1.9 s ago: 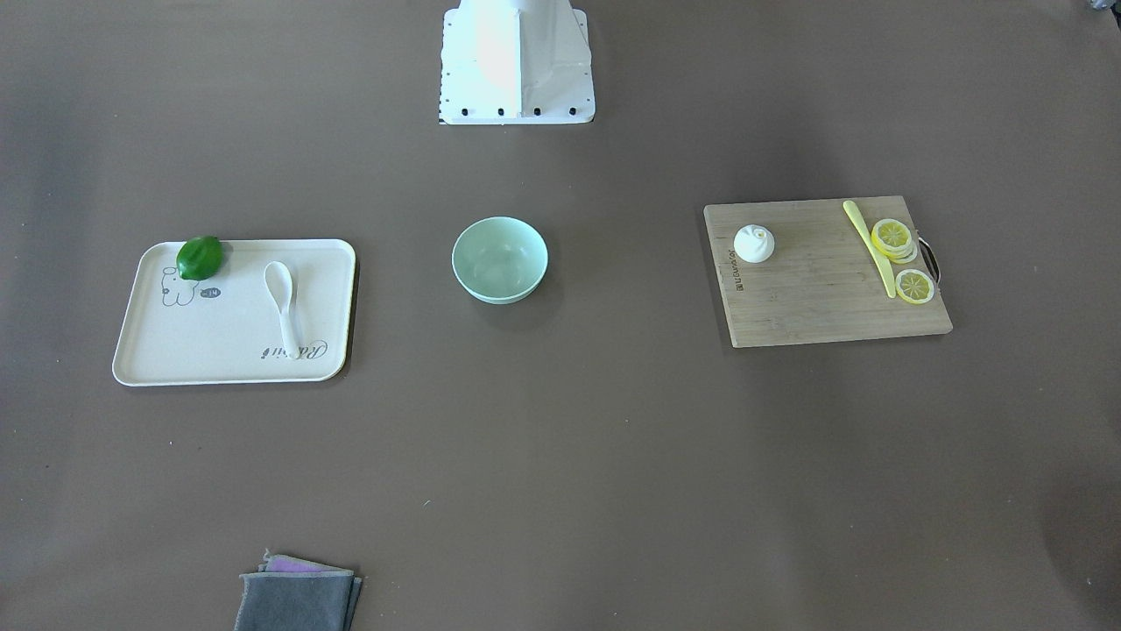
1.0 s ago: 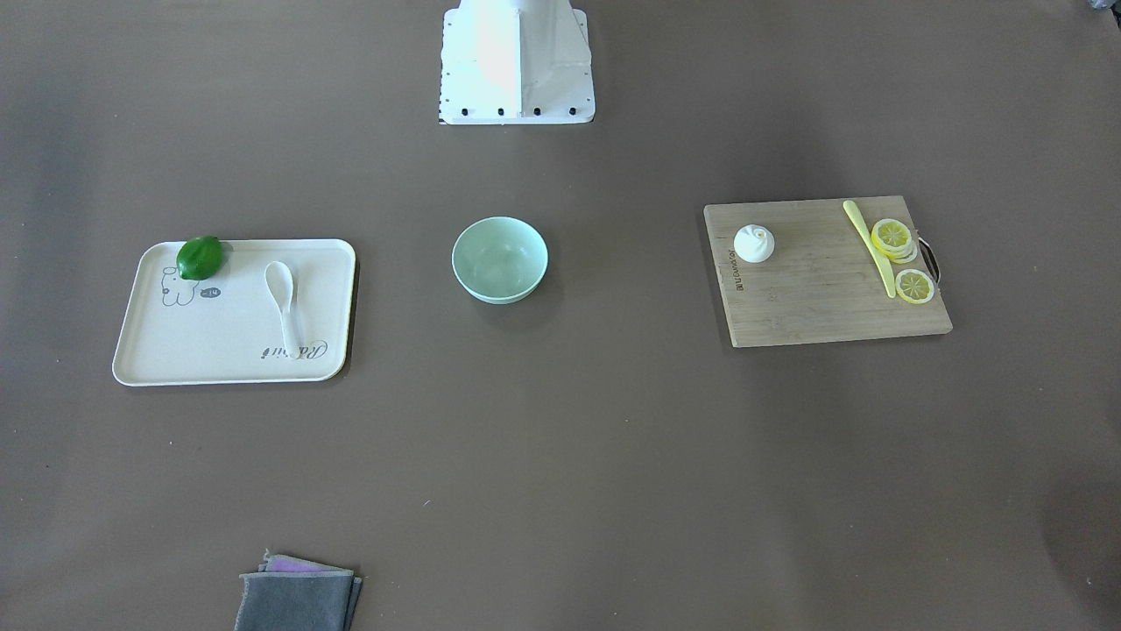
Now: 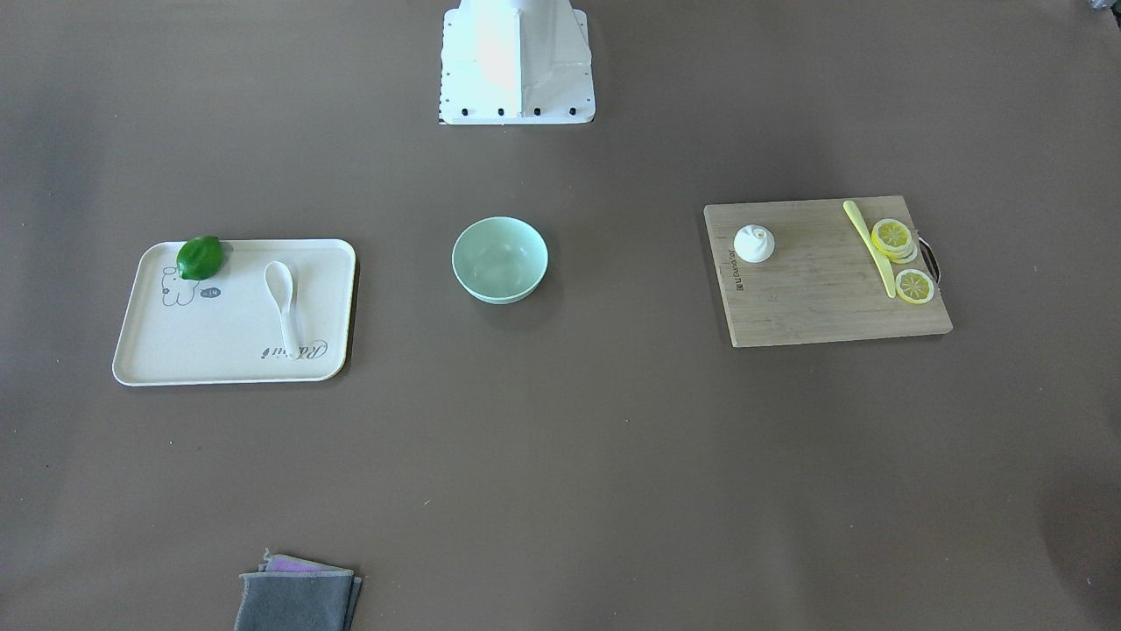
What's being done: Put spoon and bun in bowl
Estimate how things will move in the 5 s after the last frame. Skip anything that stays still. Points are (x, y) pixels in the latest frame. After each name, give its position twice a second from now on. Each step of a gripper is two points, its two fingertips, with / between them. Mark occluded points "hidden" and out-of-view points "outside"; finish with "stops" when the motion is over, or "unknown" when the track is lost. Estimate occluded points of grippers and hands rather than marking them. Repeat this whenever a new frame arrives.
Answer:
white ceramic spoon: (282, 303) (282, 303) (282, 303) (282, 303) (282, 303) (282, 303) (282, 307) (285, 302) (302, 290) (329, 278) (357, 269)
robot's left gripper: outside outside/(1085, 290) (1090, 323)/(1012, 310) (1078, 326)/(1001, 311) (1033, 328)/(958, 310) (1009, 327)/(936, 307) (1007, 328)/(935, 307) (951, 323)/(881, 303) (820, 283)/(759, 266) (811, 260)/(755, 241) (787, 251)/(735, 233)
robot's right gripper: outside outside (133, 314)/(61, 340) (276, 310)/(212, 332) (307, 302)/(249, 322) (302, 316)/(274, 326) (300, 325)/(288, 329) (295, 319)/(283, 323) (314, 306)/(301, 309) (343, 299)/(331, 301) (378, 287)/(365, 290)

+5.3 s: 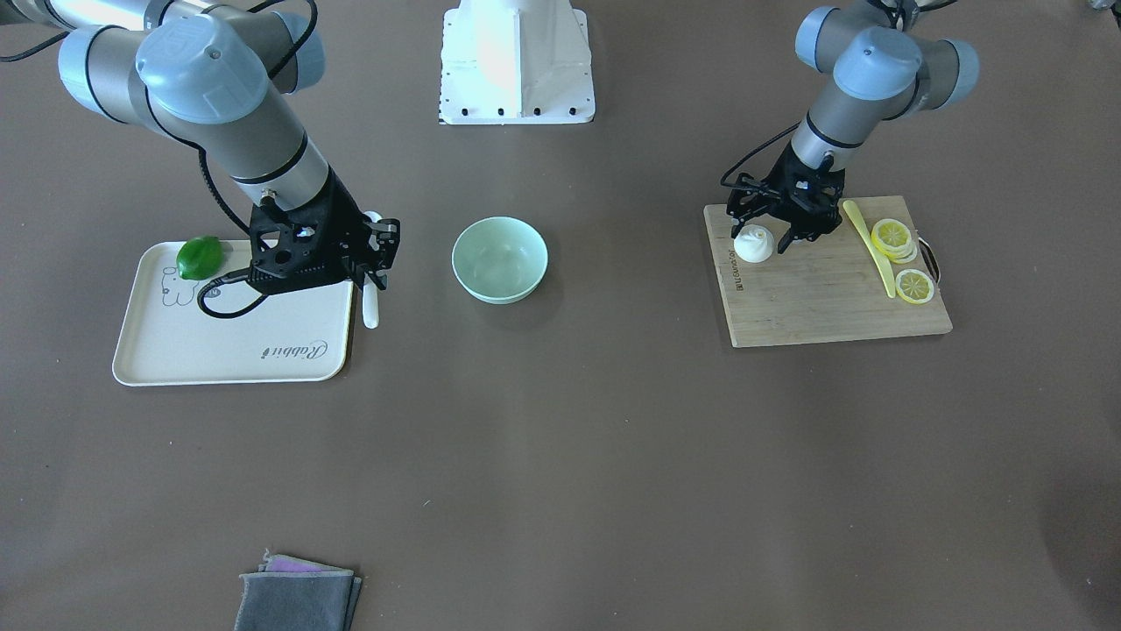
white ceramic spoon: (371, 265) (389, 260) (442, 257) (489, 256) (497, 264) (505, 272) stops
white steamed bun: (753, 244) (733, 229) (692, 232) (652, 234) (621, 229) (591, 223) (560, 223) (526, 246) (508, 260) stops
robot's left gripper: (771, 249)/(734, 236) (737, 231)/(723, 225) (677, 232)/(666, 227) (665, 235)/(657, 232) (663, 236)/(655, 233) (645, 237)/(637, 235) (562, 220)/(554, 217) (528, 250)/(520, 247) (512, 262)/(504, 259) (534, 262)/(475, 245) (534, 256)/(469, 239)
robot's right gripper: (386, 285)/(374, 287) (405, 281)/(392, 283) (457, 277)/(445, 279) (511, 267)/(500, 269) (529, 285)/(517, 287) (528, 282)/(480, 287) (405, 282)/(339, 292) (321, 287)/(251, 304) (266, 297)/(193, 315) (226, 309)/(151, 324) (187, 317)/(110, 330)

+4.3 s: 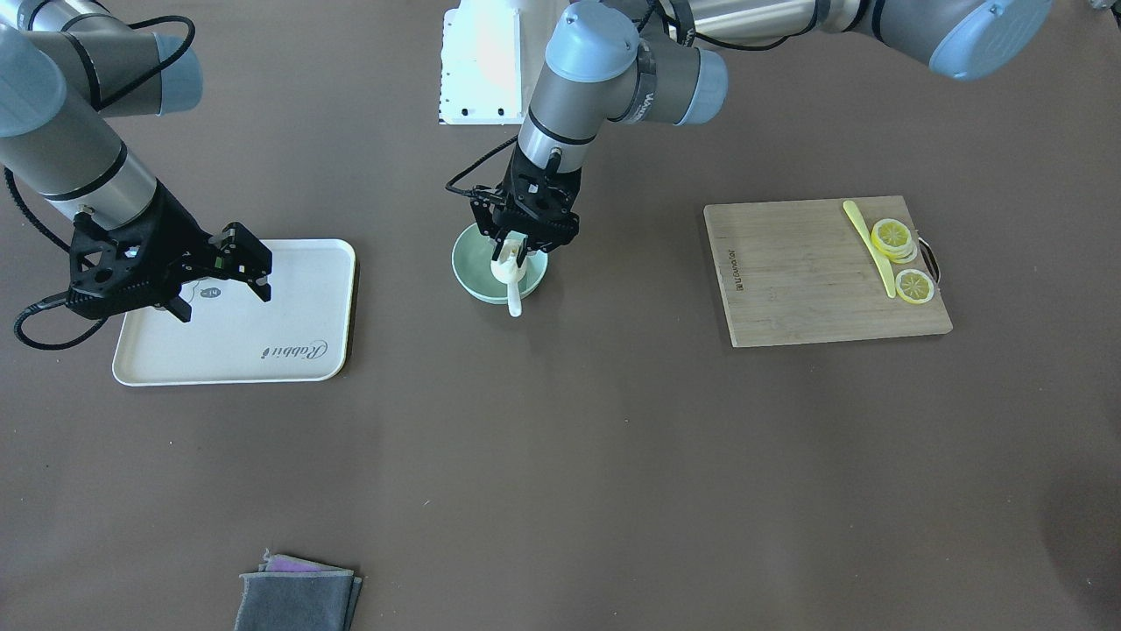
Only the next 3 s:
robot's left gripper: (526, 266)/(483, 253) (536, 258)/(471, 240) (540, 252)/(474, 234) (734, 265)/(659, 243) (1104, 304)/(1010, 284) outside outside
robot's right gripper: (248, 301)/(175, 319) (203, 317)/(127, 330) (143, 311)/(60, 327) (22, 298)/outside outside outside outside

